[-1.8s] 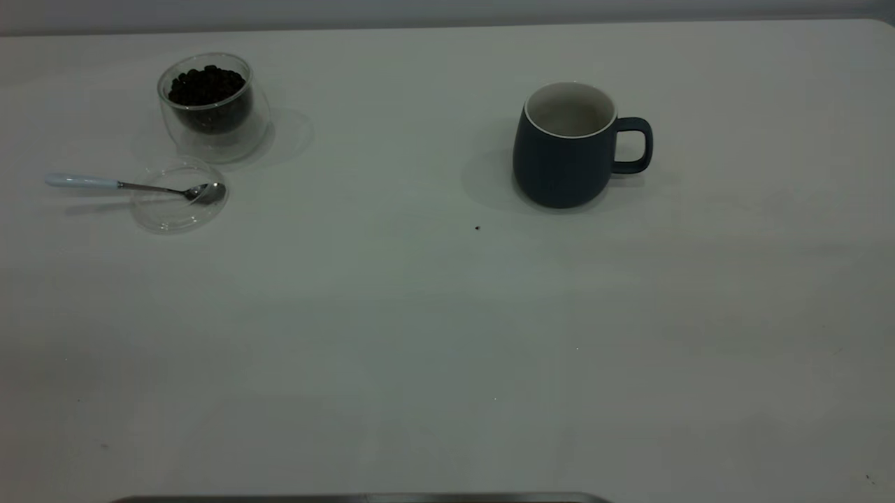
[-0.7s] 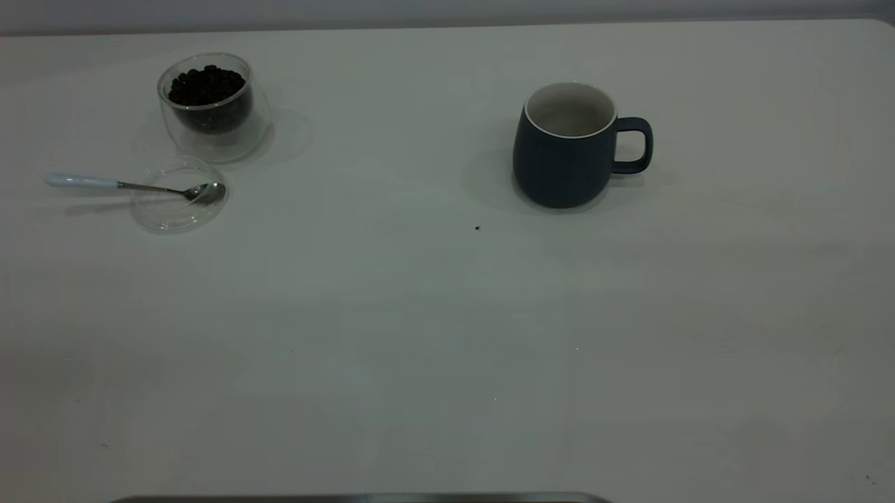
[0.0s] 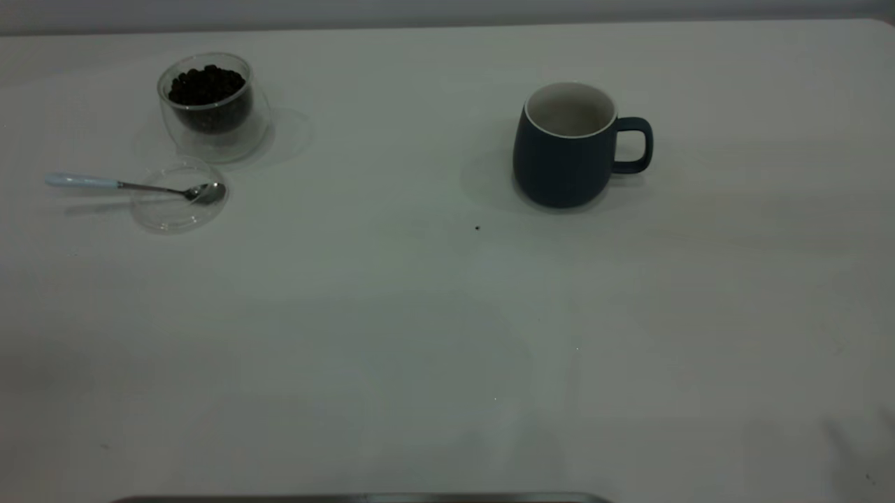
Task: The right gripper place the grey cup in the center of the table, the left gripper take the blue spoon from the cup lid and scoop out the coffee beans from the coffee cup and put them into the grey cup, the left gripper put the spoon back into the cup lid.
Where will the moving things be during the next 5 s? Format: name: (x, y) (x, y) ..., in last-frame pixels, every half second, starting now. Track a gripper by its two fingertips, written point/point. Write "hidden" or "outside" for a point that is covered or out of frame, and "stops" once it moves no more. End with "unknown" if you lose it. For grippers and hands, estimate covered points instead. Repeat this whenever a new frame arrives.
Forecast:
dark grey mug: (575, 145) (575, 145) (575, 145) (575, 145) (575, 145) (554, 145) (498, 146) (442, 147) (397, 147) stops
robot's right gripper: outside (845, 44)/(885, 42) (671, 2)/outside (622, 45)/(644, 40) (677, 115)/(686, 93) (643, 127)/(648, 102) (593, 150)/(598, 125) (502, 169)/(507, 144) (438, 174)/(446, 149) (489, 74)/(502, 52) outside

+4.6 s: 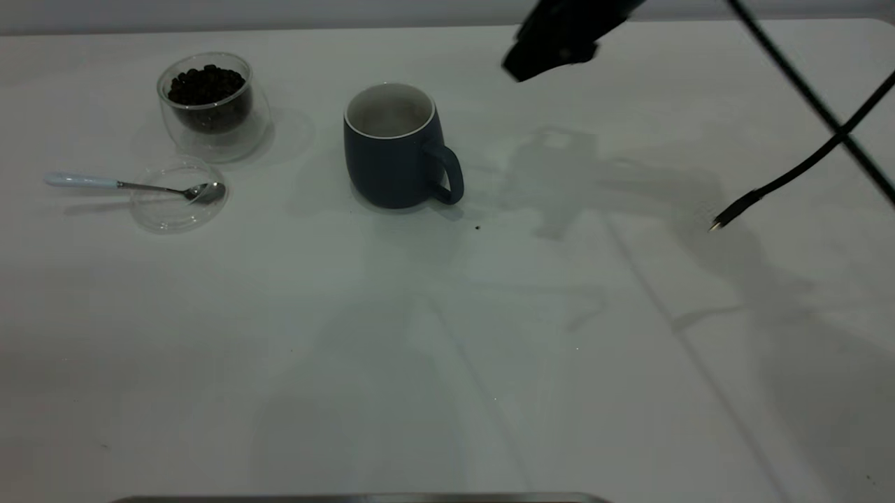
robot's right gripper: (513, 68)/(525, 47) outside outside outside outside outside outside stops

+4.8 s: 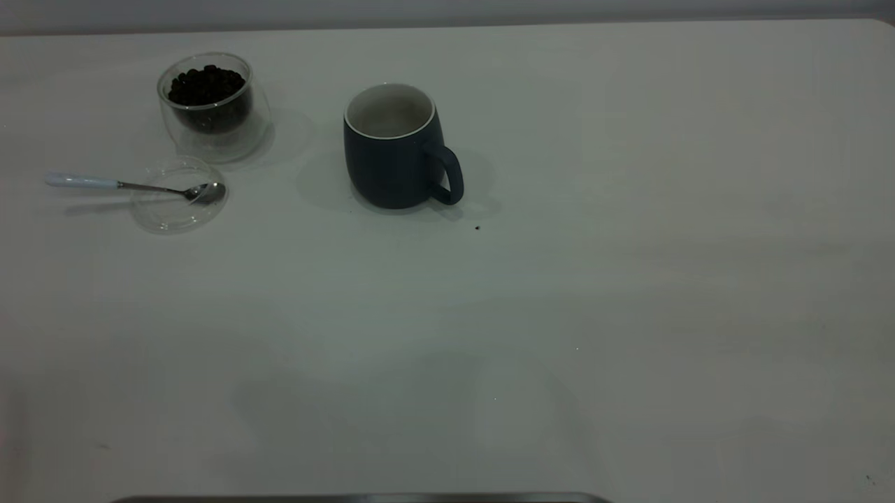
robot's left gripper: outside outside outside outside outside outside outside (35, 162)/(54, 139) (58, 187)/(76, 167) (73, 194)/(91, 173) (83, 180)/(100, 160)

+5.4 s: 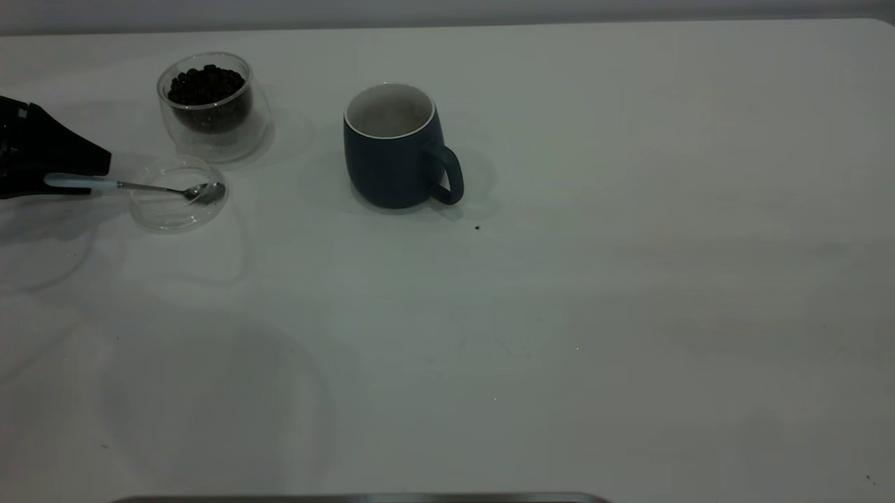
blue-handled spoon: (136, 186) (137, 186) (138, 186) (134, 180) (126, 169) (122, 144) (115, 78) (135, 55) (160, 74) (161, 90) (143, 94)
clear cup lid: (179, 196) (181, 194) (183, 193) (183, 191) (183, 187) (197, 191) stops
robot's left gripper: (88, 180)/(106, 159) (93, 184)/(105, 170) (90, 194)/(102, 181) (98, 184)/(102, 179) (87, 164)/(90, 159) (74, 151)/(75, 145) (61, 54)/(62, 47) (102, 51)/(107, 45) (129, 77)/(134, 72) (128, 96)/(133, 90) (130, 97)/(134, 90)

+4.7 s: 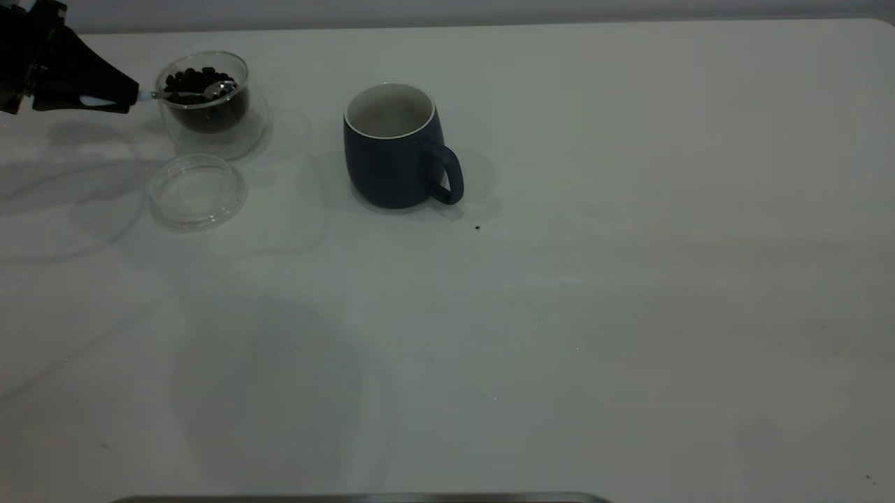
blue-handled spoon: (158, 95) (134, 93) (116, 91) (115, 88) (115, 84) (116, 79) (122, 70) (140, 63) (203, 65) (266, 67) (303, 72)
robot's left gripper: (128, 96)/(133, 90) (120, 97)/(123, 90) (79, 88)/(81, 79) (79, 84)/(80, 75) (79, 83)/(81, 74) (80, 80)/(81, 70) (81, 66)/(82, 55) (112, 65)/(113, 54) (196, 63)/(199, 52) (259, 68)/(262, 57) (268, 69)/(270, 60)

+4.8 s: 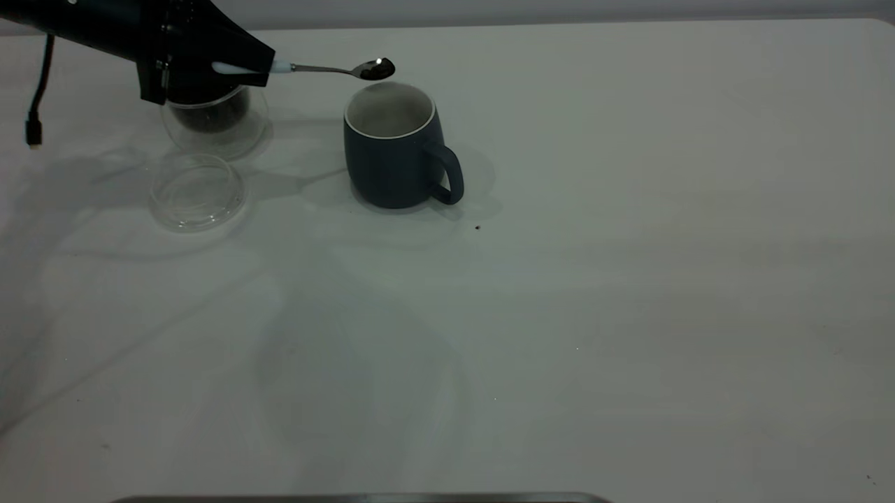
blue-handled spoon: (303, 68) (302, 77) (301, 85) (294, 76) (283, 56) (150, 71) (81, 120) (100, 144) (121, 172) (135, 192) (152, 183)
robot's left gripper: (268, 69)/(271, 59) (266, 74)/(269, 66) (265, 77)/(267, 70) (269, 90)/(271, 90) (284, 76)/(285, 76) (102, 68)/(103, 64) (29, 117)/(31, 112) (58, 142)/(61, 136) (81, 174)/(83, 168) (96, 192)/(98, 186) (115, 183)/(117, 176)

